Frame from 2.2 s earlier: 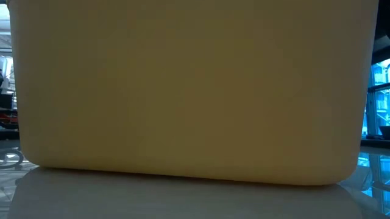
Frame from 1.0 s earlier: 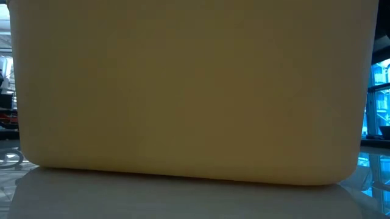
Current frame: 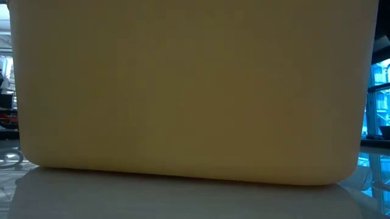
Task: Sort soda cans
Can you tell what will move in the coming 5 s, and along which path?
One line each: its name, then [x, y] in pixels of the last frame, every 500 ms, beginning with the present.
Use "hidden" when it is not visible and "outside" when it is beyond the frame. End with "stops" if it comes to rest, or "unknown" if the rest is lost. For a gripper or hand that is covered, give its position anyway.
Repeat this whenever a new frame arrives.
yellow plastic bin: [195, 86] [195, 86] [195, 86] [195, 86] [195, 86] [195, 86] [195, 86] [195, 86] [197, 87] [205, 90] [204, 92]

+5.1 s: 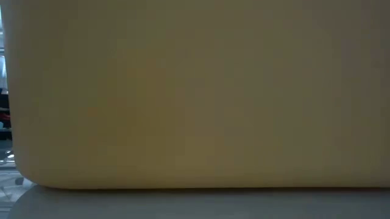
yellow plastic bin: [204, 92] [204, 92] [204, 92] [197, 94] stops

